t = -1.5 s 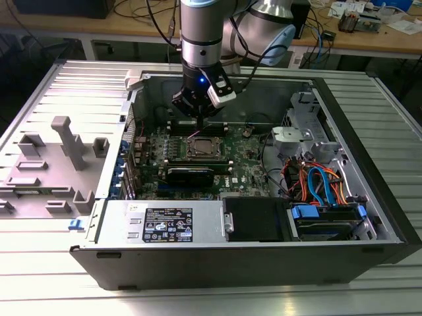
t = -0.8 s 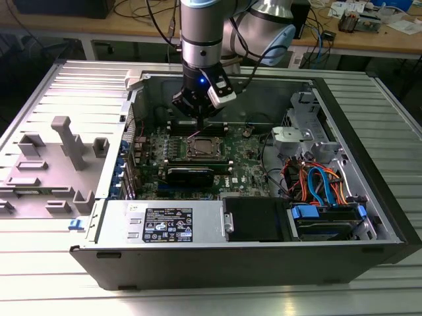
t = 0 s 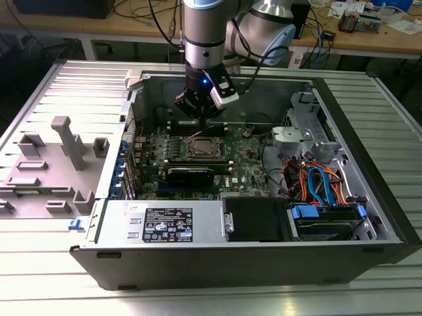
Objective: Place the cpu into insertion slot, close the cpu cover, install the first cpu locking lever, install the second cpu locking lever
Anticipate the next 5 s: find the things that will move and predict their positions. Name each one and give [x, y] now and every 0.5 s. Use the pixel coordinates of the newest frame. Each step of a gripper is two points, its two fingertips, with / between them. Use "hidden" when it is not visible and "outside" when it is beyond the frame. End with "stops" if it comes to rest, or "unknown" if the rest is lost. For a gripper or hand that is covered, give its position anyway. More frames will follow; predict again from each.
gripper: [202, 129]/[202, 129] [204, 130]/[204, 130] [207, 130]/[206, 130] [208, 131]/[208, 131] [209, 132]/[209, 132] stops

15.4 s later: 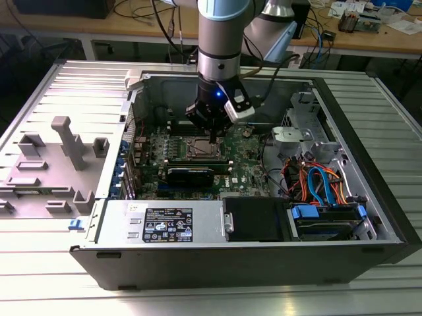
gripper: [213, 140]/[212, 140] [213, 142]/[213, 142] [213, 145]/[213, 145] [213, 144]/[213, 144] [213, 146]/[213, 146] [214, 149]/[214, 149] [208, 149]/[207, 149] stops

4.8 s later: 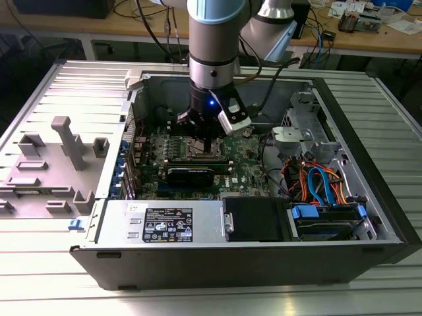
gripper: [207, 149]/[207, 149] [206, 147]/[206, 147] [204, 151]/[203, 151] [197, 151]/[196, 151] [195, 151]/[195, 151] stops

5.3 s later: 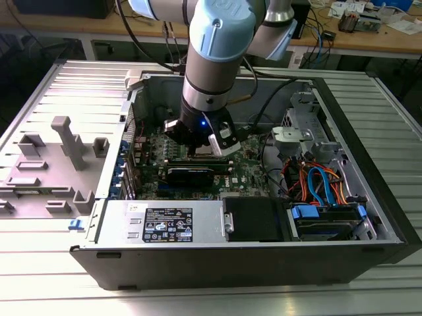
gripper: [192, 151]/[192, 151] [192, 152]/[192, 152] [192, 152]/[192, 152] [192, 151]/[191, 151] [192, 153]/[191, 153] [189, 155]/[189, 155] [186, 156]/[186, 156] stops

